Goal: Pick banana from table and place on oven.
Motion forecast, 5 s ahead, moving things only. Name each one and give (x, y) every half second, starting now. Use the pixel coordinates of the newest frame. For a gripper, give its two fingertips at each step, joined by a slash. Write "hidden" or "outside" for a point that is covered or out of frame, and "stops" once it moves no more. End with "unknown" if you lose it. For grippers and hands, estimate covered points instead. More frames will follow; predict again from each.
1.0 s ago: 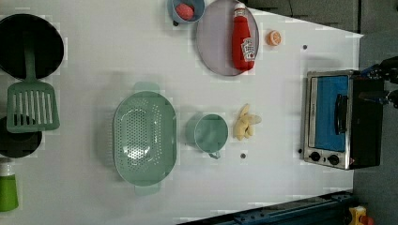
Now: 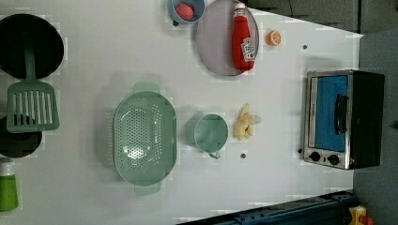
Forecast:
peeled toy banana: (246, 123) (246, 123) (246, 123) (246, 123) (247, 123) (255, 115) (293, 112) (376, 121) (390, 125) (389, 126) (394, 122)
black robot gripper: outside outside outside (243, 112)/(259, 129) (233, 130)/(246, 142) (242, 121)/(254, 130) (279, 119)/(291, 128) (362, 129)/(371, 135) (377, 131)/(386, 136) (378, 130)/(388, 137) (387, 129)/(395, 139)

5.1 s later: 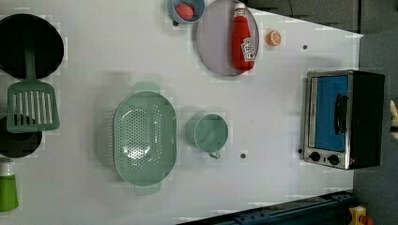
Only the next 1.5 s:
peeled toy banana: (396, 121) (376, 117) stops

